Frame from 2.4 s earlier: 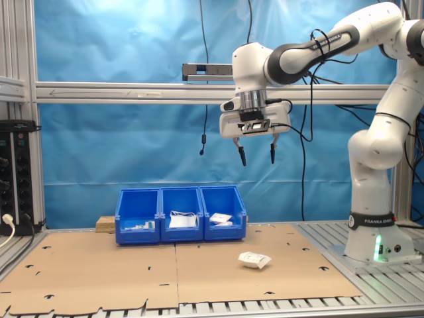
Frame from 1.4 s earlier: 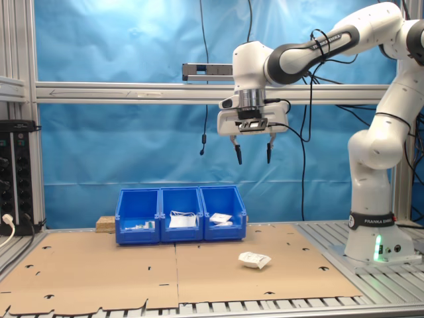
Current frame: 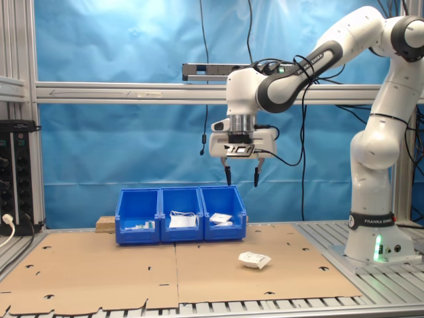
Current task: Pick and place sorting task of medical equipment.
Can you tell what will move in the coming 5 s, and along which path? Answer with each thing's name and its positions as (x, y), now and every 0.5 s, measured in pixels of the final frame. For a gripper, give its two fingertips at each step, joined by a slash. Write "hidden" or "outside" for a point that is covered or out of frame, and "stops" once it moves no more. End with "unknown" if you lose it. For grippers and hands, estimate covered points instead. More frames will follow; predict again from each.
gripper: (230, 185)/(256, 186) (238, 209)/(264, 209) (237, 225)/(261, 226) (241, 243)/(263, 245) (240, 251)/(260, 255) (246, 258)/(265, 264) (252, 261)/(272, 267) (251, 260)/(271, 267) (250, 260)/(270, 267) (244, 260)/(265, 267) (244, 262)/(266, 269)

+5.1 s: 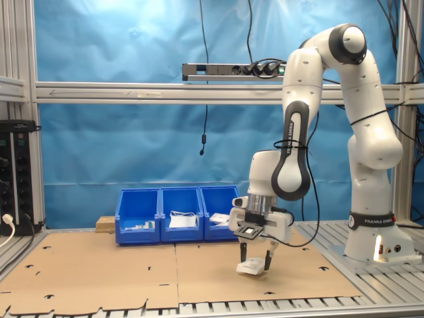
white wrapped bandage packet: (251, 266) (251, 266) (251, 266) (252, 266) (252, 266) (252, 266) (252, 266) (253, 266) (254, 264) (248, 254) (247, 238)
gripper: (244, 262)/(266, 269) (244, 262)/(266, 269) (244, 262)/(266, 269) (245, 263)/(267, 270) (245, 264)/(268, 271) (246, 264)/(268, 271) (246, 264)/(268, 271) (248, 265)/(265, 270) (254, 267)/(258, 268) (250, 258)/(253, 259) (248, 242)/(252, 243)

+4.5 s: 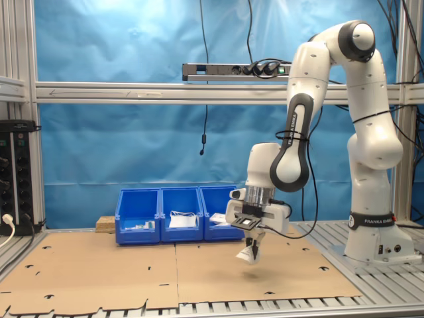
white wrapped bandage packet: (248, 254) (247, 238) (247, 221) (245, 208) (241, 196) (238, 189) (233, 187) (234, 189) (231, 187) (229, 189) (229, 191)
gripper: (250, 258)/(253, 259) (248, 242)/(252, 243) (248, 224)/(252, 225) (245, 210)/(249, 210) (241, 197)/(245, 198) (240, 189)/(244, 190) (233, 188)/(236, 188) (235, 191)/(237, 191) (232, 188)/(234, 189) (229, 190)/(231, 190) (230, 193)/(232, 193)

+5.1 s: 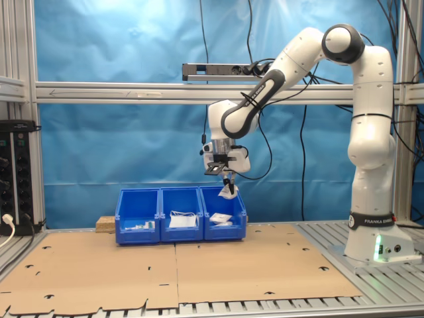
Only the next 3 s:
white wrapped bandage packet: (229, 191) (227, 192) (226, 192) (226, 196) (227, 219) stops
gripper: (229, 193)/(232, 193) (228, 193)/(230, 194) (227, 193)/(229, 194) (227, 194)/(229, 194) (221, 193)/(235, 195) (216, 189)/(232, 192) (210, 181)/(229, 184)

